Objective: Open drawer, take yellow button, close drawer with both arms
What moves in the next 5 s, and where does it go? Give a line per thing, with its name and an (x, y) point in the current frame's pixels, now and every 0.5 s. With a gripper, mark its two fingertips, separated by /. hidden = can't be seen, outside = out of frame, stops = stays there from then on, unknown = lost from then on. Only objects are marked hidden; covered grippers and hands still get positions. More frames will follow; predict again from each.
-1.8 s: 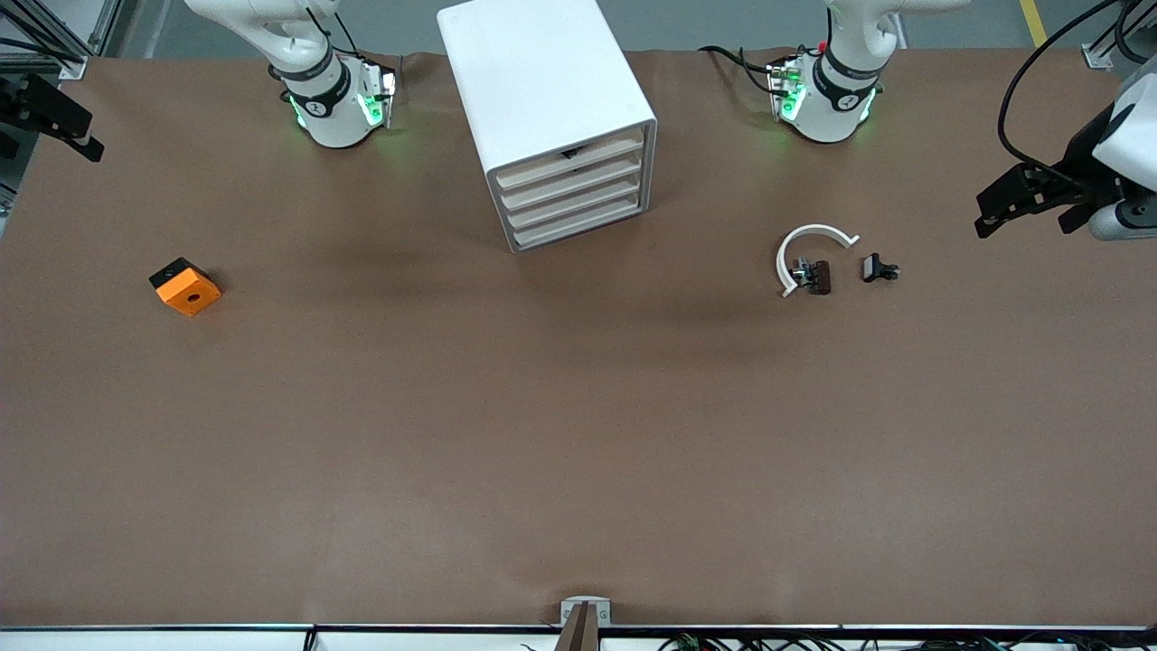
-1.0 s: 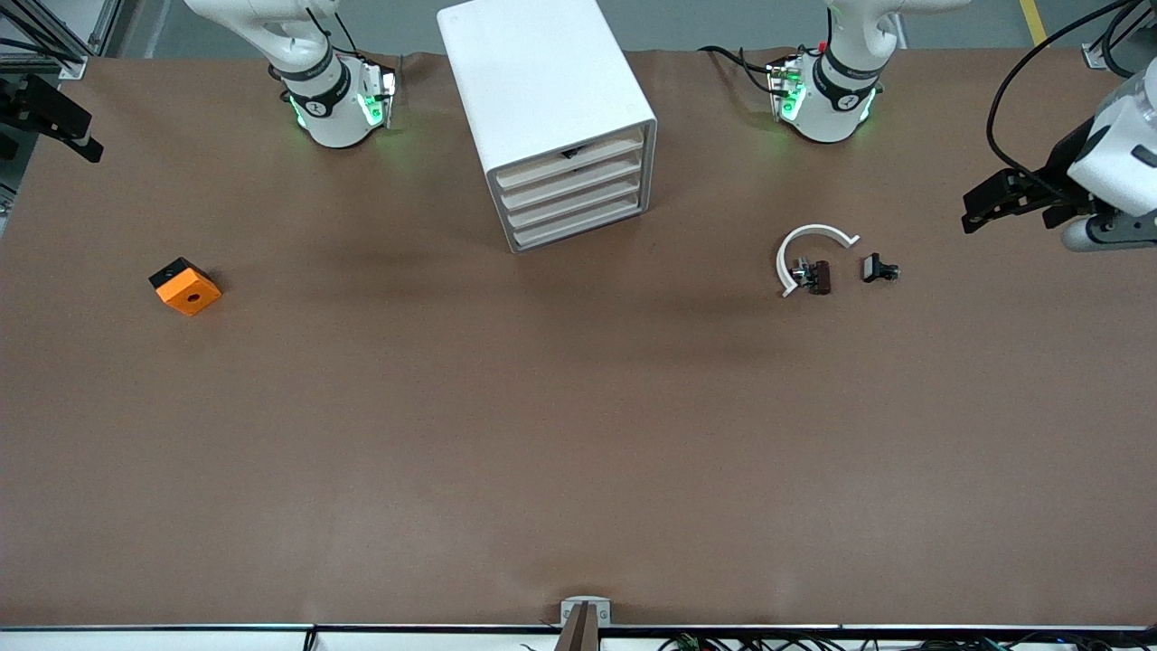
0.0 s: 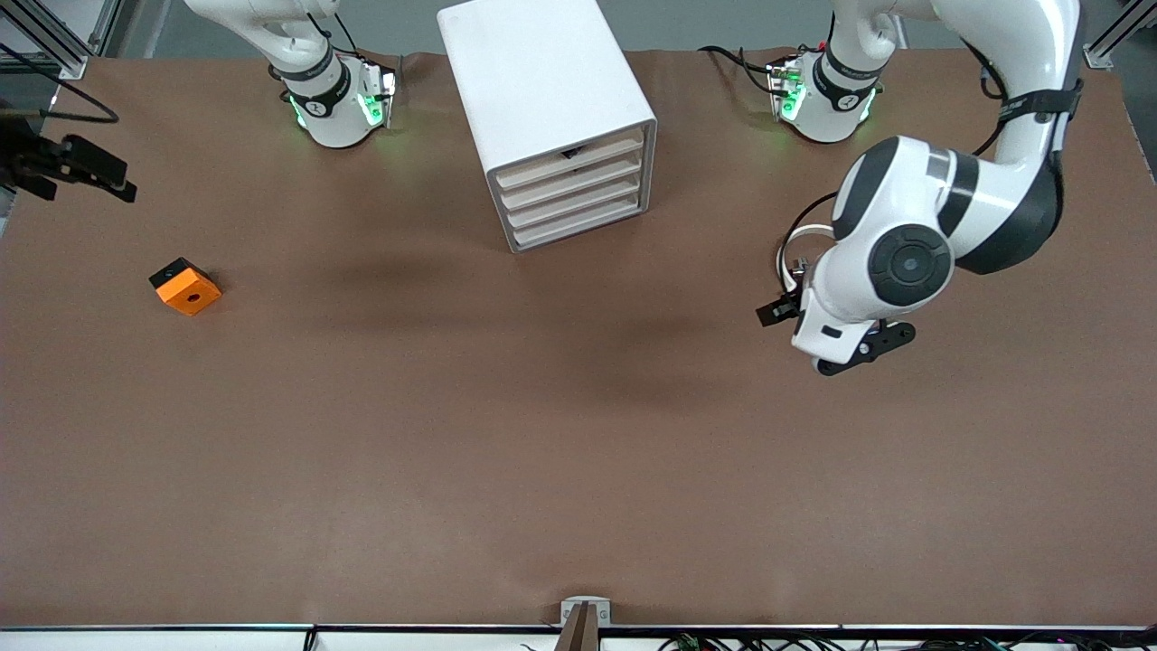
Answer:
robot's left gripper: (773, 311)/(827, 287) (709, 327)/(743, 283) (671, 313)/(688, 264) (650, 244)/(663, 201) (629, 199)/(639, 163) (625, 171)/(631, 151) (624, 170)/(629, 152) (621, 158)/(624, 140) (615, 138)/(617, 129) stops
robot's right gripper: (57, 192)/(131, 194) (84, 226)/(153, 228) (87, 243)/(153, 248) (86, 243)/(153, 248) (101, 239)/(167, 248) (110, 236)/(176, 247) (110, 236)/(177, 246) (110, 235)/(176, 246) (110, 235)/(176, 245) (111, 235)/(177, 245) (121, 232)/(185, 246)

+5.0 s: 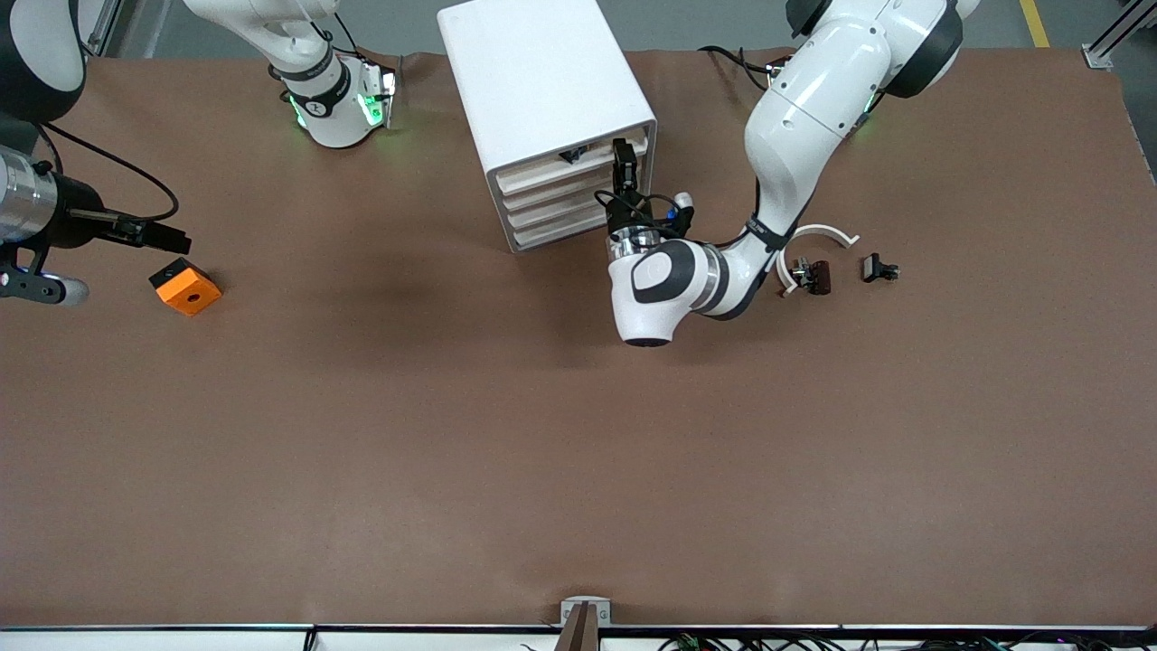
white top drawer: (553, 101) (568, 139) (578, 164) (580, 173) (582, 181) stops
yellow button with black body: (577, 148) (598, 175) (614, 201) (615, 210) (616, 220) (616, 229) stops
robot's left gripper: (618, 140)/(618, 137) (638, 174)/(638, 172) (654, 200)/(654, 197) (663, 219)/(664, 213) (664, 233)/(672, 207) (661, 254)/(676, 217) (662, 273)/(685, 229) (661, 293)/(693, 247) (671, 317)/(711, 277) (671, 337)/(718, 306) (673, 355)/(723, 329)
robot's right gripper: (121, 232)/(186, 246) (146, 229)/(210, 247) (272, 220)/(327, 247) (425, 197)/(476, 228) (537, 173)/(581, 207) (580, 169)/(617, 205) (594, 195)/(630, 234) (595, 219)/(630, 257) stops

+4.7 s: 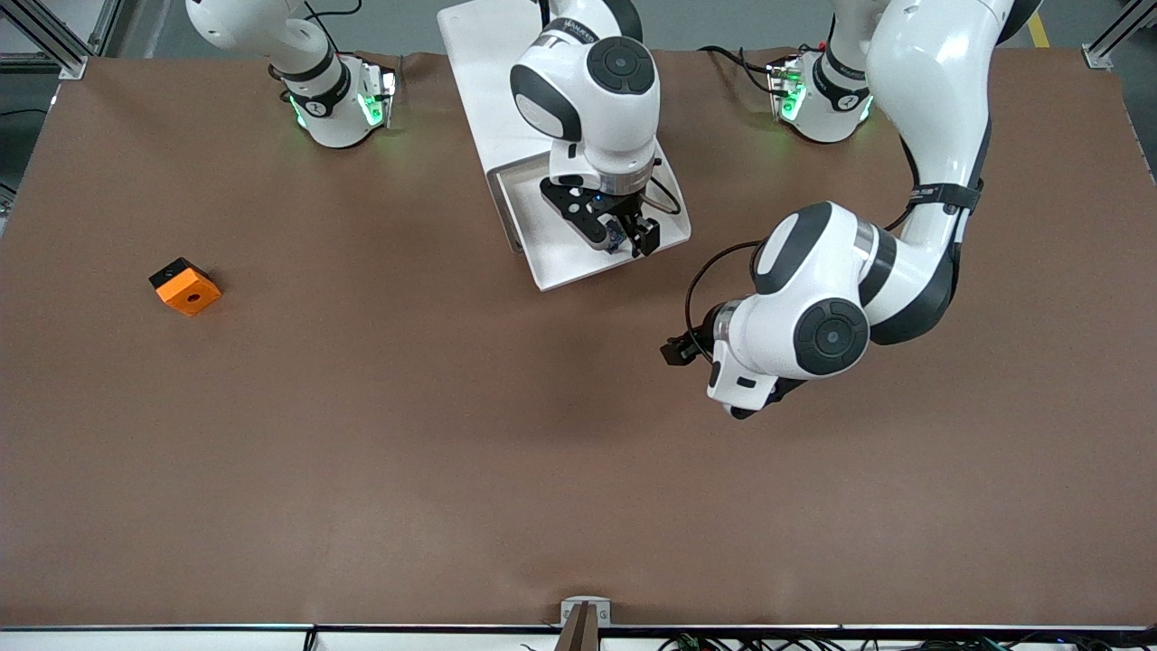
white top drawer: (584, 190) (584, 190) (584, 190) (584, 190) (584, 190) (584, 190) (579, 180) (567, 149) (557, 116) (553, 99) (551, 94)
yellow button with black body: (616, 230) (619, 230) (621, 231) (548, 260) (417, 309) (286, 359) (225, 378) (215, 374) (222, 373) (229, 373) (231, 373)
robot's left gripper: (673, 344)/(722, 316) (669, 355)/(719, 330) (661, 357)/(711, 333) (657, 354)/(709, 332) (636, 337)/(689, 319) (597, 306)/(650, 291) (574, 276)/(626, 262) (558, 248)/(608, 234) (543, 218)/(592, 202) (533, 197)/(580, 181) (530, 192)/(577, 174)
robot's right gripper: (599, 217)/(636, 252) (604, 224)/(631, 249) (612, 228)/(628, 243) (595, 235)/(613, 250) (429, 272)/(455, 282) (279, 364)/(304, 368) (214, 387)/(237, 391) (196, 376)/(216, 380) (220, 377)/(238, 381) (215, 379)/(246, 381) (138, 374)/(190, 378)

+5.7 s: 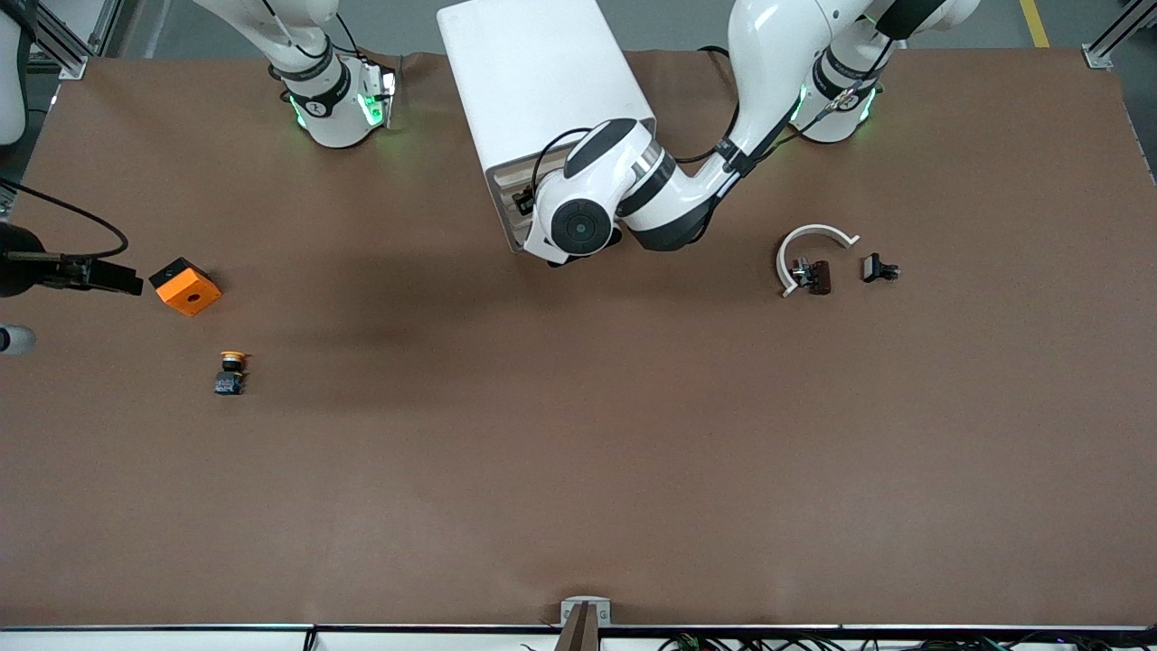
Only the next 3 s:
robot's left gripper: (531, 189)/(577, 170) (557, 237)/(602, 213) (651, 325)/(701, 298) (798, 309)/(859, 294) (912, 261)/(979, 263) (942, 264)/(1010, 267) (969, 267)/(1043, 268)
robot's right gripper: (67, 282)/(138, 289) (46, 254)/(121, 262) (35, 237)/(114, 240) (51, 214)/(127, 220) (60, 197)/(133, 205) (70, 181)/(140, 188) (50, 180)/(119, 189)

